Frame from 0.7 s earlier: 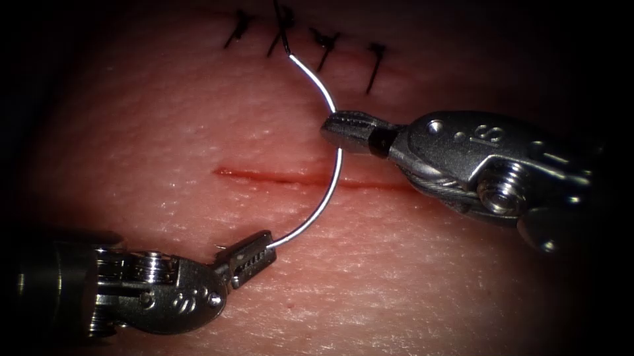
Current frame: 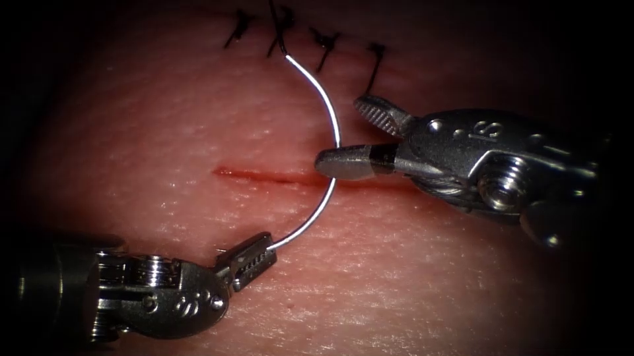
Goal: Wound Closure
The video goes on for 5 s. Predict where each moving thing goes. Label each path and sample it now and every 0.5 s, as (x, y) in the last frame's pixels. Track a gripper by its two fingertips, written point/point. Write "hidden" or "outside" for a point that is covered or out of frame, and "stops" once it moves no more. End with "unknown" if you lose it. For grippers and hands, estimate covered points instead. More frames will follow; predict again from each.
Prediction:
curved suture needle: (309, 167) (307, 164) (306, 162) (308, 167) (309, 167) (312, 165) (321, 160) (368, 166) (365, 181) (374, 208) (390, 233)
black suture thread: (276, 26) (273, 22) (271, 19) (273, 23) (275, 23) (277, 22) (282, 20) (327, 28) (342, 36) (347, 52) (360, 69)
left gripper: (268, 235)/(274, 255) (272, 229)/(279, 246) (275, 226)/(283, 241) (276, 231)/(284, 247) (280, 231)/(287, 248) (273, 226)/(287, 254) (224, 199)/(277, 285) (207, 227)/(271, 341) (220, 196)/(247, 312) (243, 162)/(257, 254) (250, 146)/(254, 225)
right gripper: (316, 162)/(357, 101) (308, 142)/(362, 88) (301, 124)/(364, 76) (292, 114)/(358, 68) (301, 101)/(344, 74) (310, 90)/(334, 77) (318, 84)/(342, 70) (349, 87)/(366, 70) (341, 97)/(357, 77) (345, 127)/(356, 105) (360, 153)/(369, 130)

